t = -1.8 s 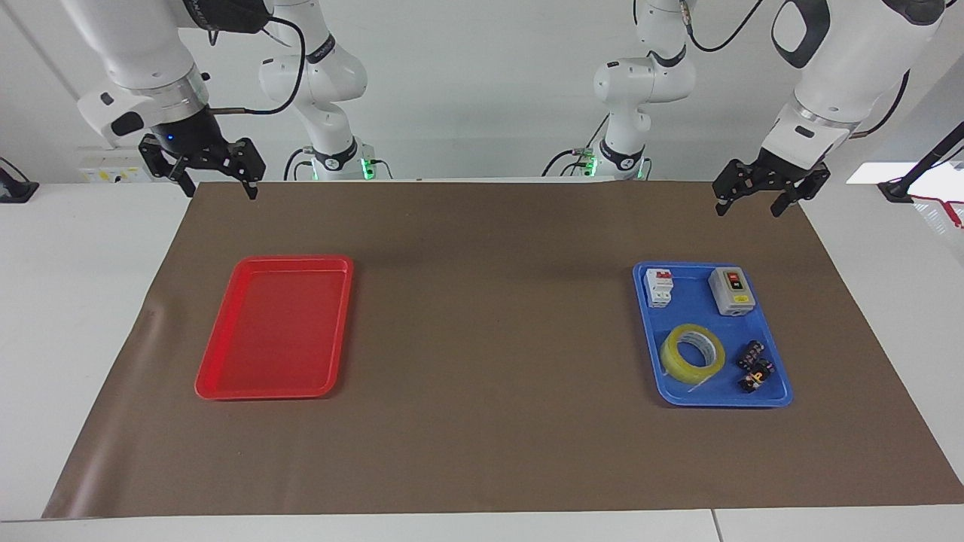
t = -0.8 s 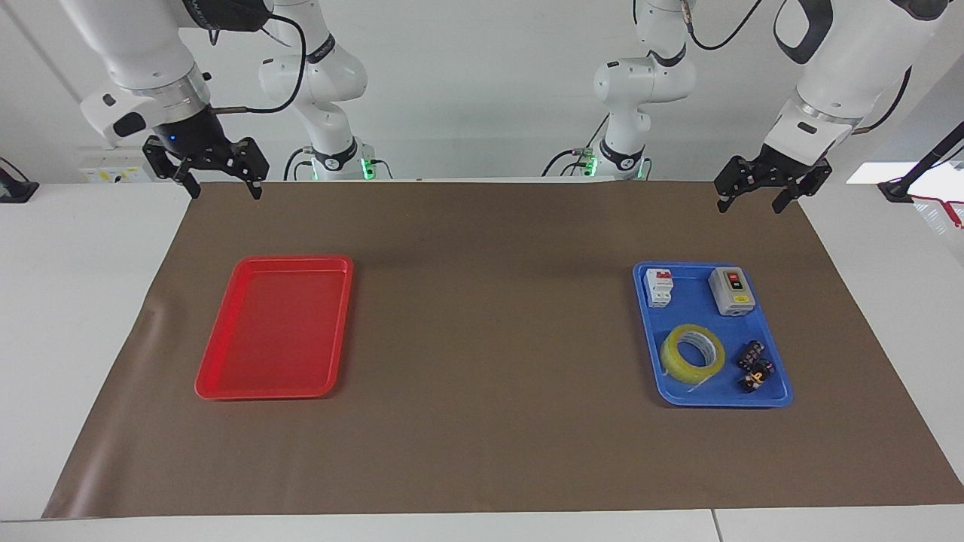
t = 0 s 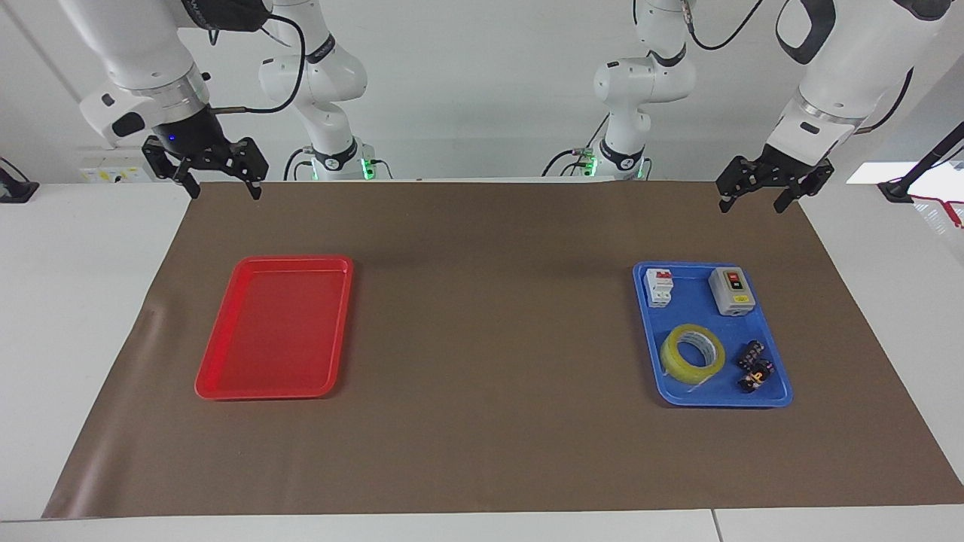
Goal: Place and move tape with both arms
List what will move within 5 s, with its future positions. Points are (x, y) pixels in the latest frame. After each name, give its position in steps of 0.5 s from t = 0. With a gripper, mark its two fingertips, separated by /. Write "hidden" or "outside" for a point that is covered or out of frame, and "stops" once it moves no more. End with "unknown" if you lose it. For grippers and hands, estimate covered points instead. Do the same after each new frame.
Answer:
yellow tape roll: (693, 354) (693, 354) (693, 354) (693, 354) (693, 354) (693, 354) (692, 354) (697, 344) (675, 323) (594, 315) (525, 323)
robot's left gripper: (727, 208)/(778, 208) (728, 208)/(778, 208) (731, 227)/(781, 227) (722, 295)/(768, 293) (708, 338)/(751, 336) (699, 352)/(741, 350) (698, 358)/(727, 356) (715, 352)/(724, 351) (711, 316)/(721, 316) (609, 314)/(619, 313) (536, 320)/(545, 318)

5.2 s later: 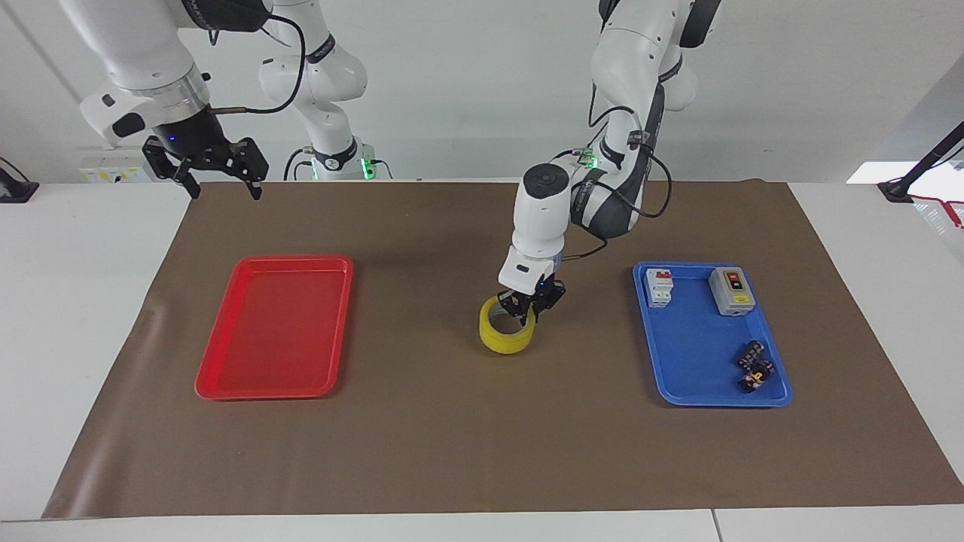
yellow tape roll: (506, 325) (501, 322) (500, 322) (500, 322) (500, 322) (500, 322) (500, 322) (500, 322) (500, 322) (499, 322) (482, 322)
robot's left gripper: (524, 323)/(533, 321) (516, 322)/(525, 320) (505, 321)/(534, 315) (540, 307)/(579, 294) (626, 293)/(668, 278) (708, 251)/(753, 245) (741, 228)/(786, 223) (732, 221)/(778, 216) (726, 217)/(773, 213) (726, 217)/(773, 214) (731, 211)/(780, 208)
robot's right gripper: (198, 194)/(255, 195) (198, 194)/(255, 195) (198, 194)/(255, 195) (208, 201)/(265, 201) (312, 225)/(368, 223) (418, 276)/(467, 272) (455, 317)/(499, 311) (462, 328)/(503, 318) (462, 333)/(495, 324) (468, 335)/(490, 327) (463, 334)/(473, 332)

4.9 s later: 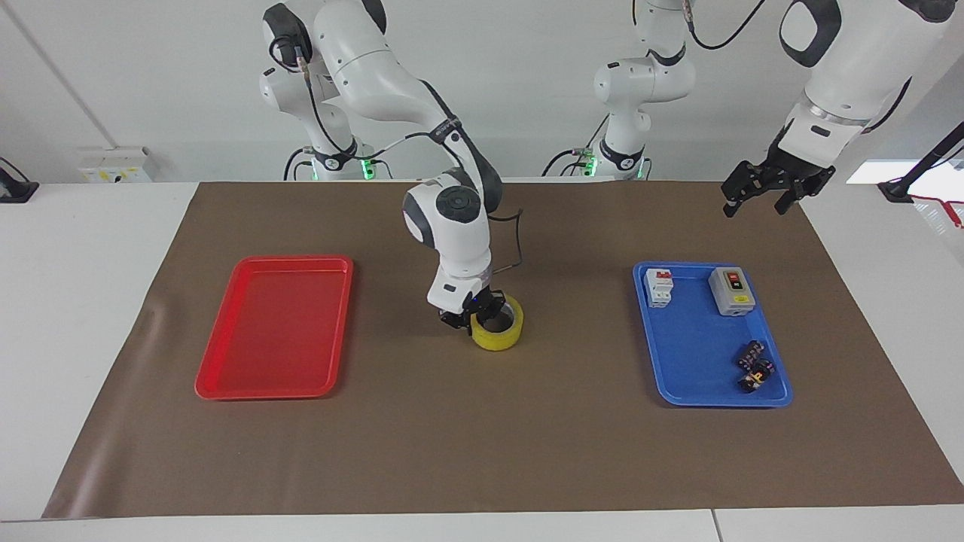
yellow tape roll: (496, 322) (435, 322) (319, 311) (280, 310) (280, 310) (283, 313) stops
robot's right gripper: (470, 334)/(479, 331) (402, 329)/(413, 327) (288, 320)/(300, 318) (250, 323)/(261, 320) (255, 322)/(265, 320) (257, 326)/(267, 323) (245, 331)/(274, 324) (223, 321)/(273, 313) (232, 263)/(285, 263) (205, 202)/(262, 206) (213, 201)/(270, 205)

